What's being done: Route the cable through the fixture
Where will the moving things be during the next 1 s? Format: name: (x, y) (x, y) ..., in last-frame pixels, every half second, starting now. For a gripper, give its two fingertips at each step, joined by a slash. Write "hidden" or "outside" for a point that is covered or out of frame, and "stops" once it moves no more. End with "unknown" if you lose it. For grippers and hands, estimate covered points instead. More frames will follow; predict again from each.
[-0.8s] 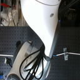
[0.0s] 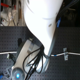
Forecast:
white cable: (40, 53) (40, 52) (40, 52)
robot gripper: (33, 53)/(34, 52) (31, 52)/(31, 50) (30, 52)/(29, 51)

